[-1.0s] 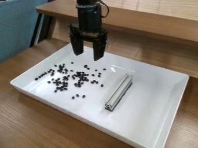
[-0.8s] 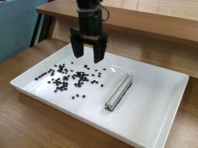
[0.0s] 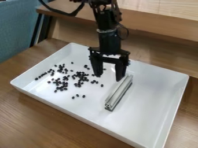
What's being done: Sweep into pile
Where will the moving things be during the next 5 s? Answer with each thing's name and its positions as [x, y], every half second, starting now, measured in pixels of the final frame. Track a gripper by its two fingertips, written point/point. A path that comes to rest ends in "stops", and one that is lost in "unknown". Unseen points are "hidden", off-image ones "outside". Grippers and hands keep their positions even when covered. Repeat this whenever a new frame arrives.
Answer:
silver aluminum bar: [119, 92] [119, 92] [119, 92] [120, 92] [117, 93] [105, 93] [94, 92] [87, 88] [81, 80] [70, 76] [65, 72]
black beans: [70, 78] [70, 78] [70, 78] [70, 78] [70, 78] [70, 78] [70, 78] [69, 77] [67, 76] [62, 74] [59, 72]
black robot gripper: [99, 76]/[119, 80] [100, 83]/[121, 88] [109, 89]/[129, 96] [113, 92]/[128, 98] [111, 93]/[121, 97] [100, 92]/[109, 97] [88, 92]/[97, 97] [81, 87]/[89, 93] [77, 80]/[84, 85] [66, 76]/[74, 81] [61, 72]/[68, 77]

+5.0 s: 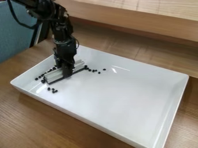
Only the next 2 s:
black robot gripper: [61, 72]/[68, 77] [58, 71]/[66, 76] [49, 73]/[62, 80] [48, 63]/[61, 68] [47, 55]/[63, 59]

